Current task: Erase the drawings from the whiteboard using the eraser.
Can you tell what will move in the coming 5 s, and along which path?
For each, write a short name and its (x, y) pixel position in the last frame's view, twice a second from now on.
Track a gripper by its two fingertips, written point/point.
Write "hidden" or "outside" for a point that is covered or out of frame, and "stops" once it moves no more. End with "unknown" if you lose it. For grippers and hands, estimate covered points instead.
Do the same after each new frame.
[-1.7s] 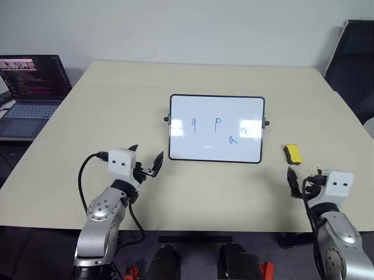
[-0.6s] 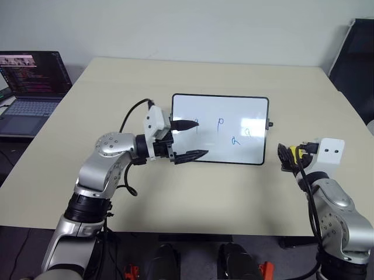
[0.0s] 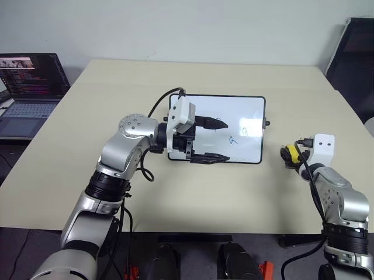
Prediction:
yellow and black eraser: (294, 155) (294, 151) (293, 147) (278, 141) (251, 131) (245, 136) (243, 131) (243, 135) (240, 151) (232, 154) (232, 139)
left gripper: (228, 127)/(230, 158) (215, 129)/(219, 157) (202, 131)/(209, 157) (191, 133)/(201, 157) (191, 133)/(202, 156) (193, 133)/(204, 157) (193, 134)/(204, 158) (176, 135)/(190, 157) (166, 137)/(180, 157) (170, 141)/(184, 162) (172, 147)/(184, 169)
right gripper: (281, 149)/(299, 146) (283, 146)/(299, 143) (284, 143)/(299, 141) (269, 137)/(282, 135) (242, 129)/(255, 125) (237, 135)/(248, 130) (235, 131)/(246, 126) (234, 133)/(246, 129) (228, 148)/(242, 143) (222, 153)/(234, 147) (224, 140)/(235, 133)

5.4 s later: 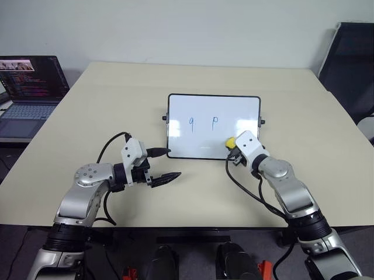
yellow and black eraser: (234, 146) (235, 150) (243, 145) (234, 150) (226, 154) (220, 139) (220, 118) (219, 125) (217, 131) (217, 141) (217, 149)
left gripper: (171, 150)/(181, 173) (175, 148)/(185, 170) (176, 146)/(187, 168) (167, 137)/(182, 157) (166, 128)/(186, 147) (157, 130)/(176, 147) (161, 133)/(177, 152) (160, 135)/(175, 155) (159, 138)/(174, 157) (151, 135)/(168, 152) (142, 131)/(161, 146)
right gripper: (227, 147)/(237, 140) (227, 151)/(237, 144) (234, 145)/(245, 139) (221, 148)/(234, 141) (213, 153)/(225, 145) (208, 138)/(220, 130) (212, 119)/(223, 113) (210, 126)/(220, 118) (209, 133)/(218, 124) (207, 142)/(217, 133) (204, 149)/(216, 140)

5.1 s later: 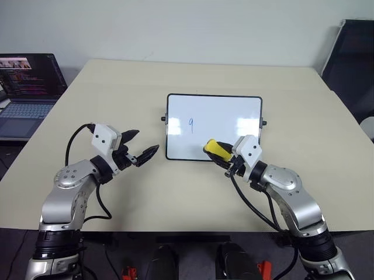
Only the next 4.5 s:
yellow and black eraser: (217, 150) (209, 133) (198, 120) (197, 130) (201, 127) (213, 124) (248, 138) (288, 153) stops
left gripper: (140, 131)/(160, 145) (142, 129)/(161, 144) (146, 128)/(164, 144) (148, 129)/(166, 145) (150, 130)/(168, 146) (162, 130)/(178, 148) (200, 137)/(209, 159) (244, 145)/(245, 171) (244, 145)/(245, 171) (209, 130)/(220, 151)
right gripper: (203, 150)/(216, 142) (198, 133)/(209, 125) (190, 122)/(200, 113) (190, 133)/(197, 123) (194, 132)/(199, 120) (204, 127)/(214, 117) (238, 137)/(251, 132) (279, 150)/(294, 148) (276, 146)/(296, 144) (272, 143)/(298, 142)

